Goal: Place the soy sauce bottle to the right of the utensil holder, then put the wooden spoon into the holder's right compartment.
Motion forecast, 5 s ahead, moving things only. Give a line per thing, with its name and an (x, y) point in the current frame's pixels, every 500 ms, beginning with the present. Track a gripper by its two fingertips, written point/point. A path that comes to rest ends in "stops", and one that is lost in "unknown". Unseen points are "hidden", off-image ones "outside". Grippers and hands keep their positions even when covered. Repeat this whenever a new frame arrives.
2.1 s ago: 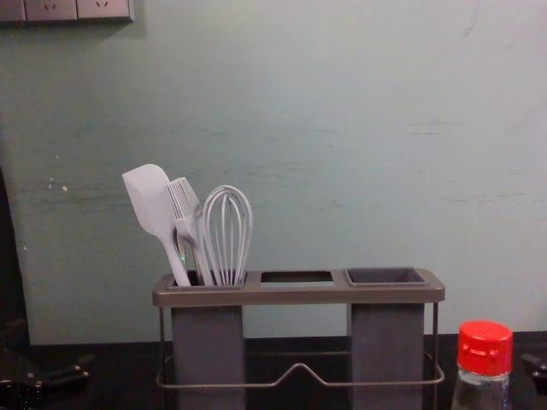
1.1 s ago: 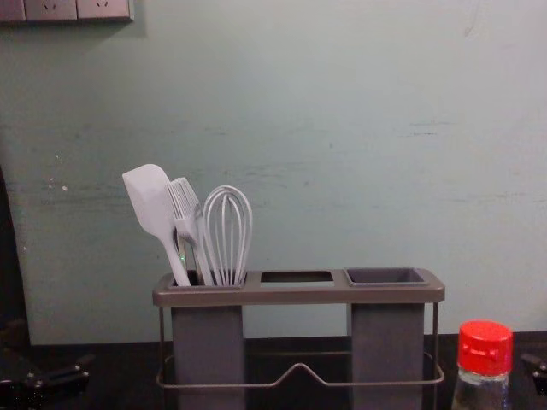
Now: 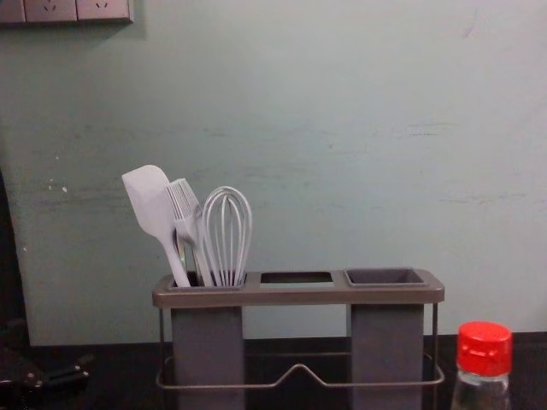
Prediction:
soy sauce bottle with red cap: (483, 376) (483, 376) (483, 376) (483, 376) (483, 376) (483, 376) (483, 376) (485, 375) (492, 370) (523, 362) (535, 350)
robot's right gripper: outside outside (528, 408)/(545, 347) (467, 378)/(495, 327) (442, 379)/(473, 333) (426, 373)/(458, 325) (425, 371)/(457, 324) (431, 360)/(449, 332) (437, 356)/(449, 337) (487, 317)/(500, 298) (520, 290)/(535, 277)

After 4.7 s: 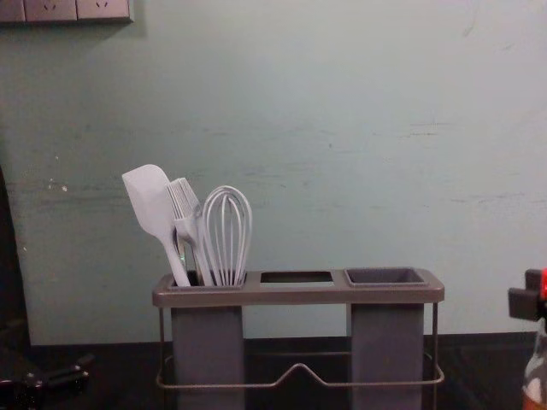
soy sauce bottle with red cap: (540, 359) (531, 344) (511, 342) (496, 341) (498, 344) (495, 345) stops
robot's right gripper: (511, 304)/(525, 287) (502, 285)/(518, 273) (469, 281)/(484, 270) (459, 283)/(475, 272) (462, 284)/(477, 273) (459, 287)/(475, 276) (451, 292)/(482, 271) (447, 296)/(488, 268) (455, 285)/(497, 256) (475, 253)/(519, 221) (502, 317)/(540, 270)

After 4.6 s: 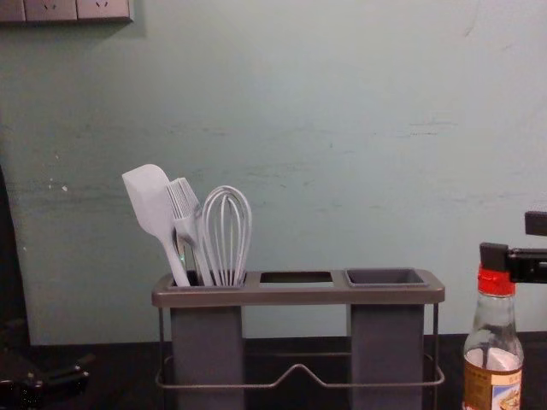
robot's right gripper: (483, 257)/(526, 223) (497, 336)/(535, 287) outside/(456, 396) outside outside outside outside outside outside outside outside

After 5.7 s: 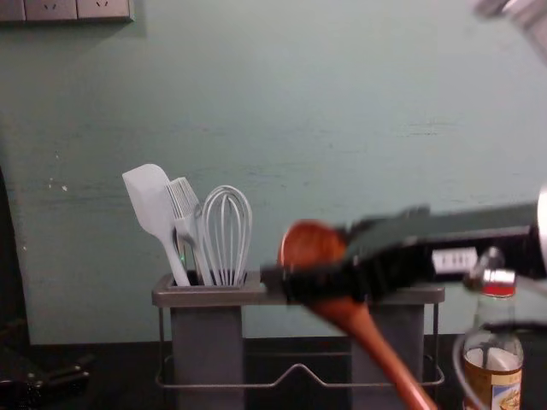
wooden spoon: (357, 323) (379, 220) (376, 149) (364, 149) (358, 172) (361, 209) (368, 241) (371, 258) (373, 265) (372, 270) (367, 271)
robot's right gripper: (270, 292)/(323, 250) (296, 141)/(353, 120) (316, 76)/(371, 62) (308, 79)/(361, 65) (304, 104)/(355, 88) (308, 146)/(358, 128) (315, 180)/(365, 162) (319, 201)/(368, 182) (321, 209)/(370, 191) (316, 211)/(375, 189) (316, 211)/(375, 189)

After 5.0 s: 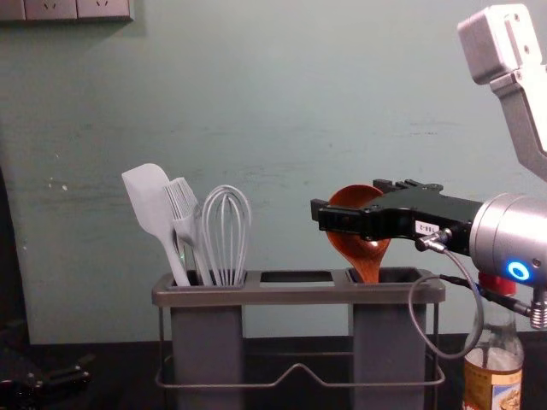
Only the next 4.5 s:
robot's right gripper: (316, 211)/(375, 189) (322, 195)/(383, 172) (343, 131)/(409, 110) (448, 117)/(524, 94) (536, 202)/outside outside (544, 344)/outside (530, 357)/outside stops

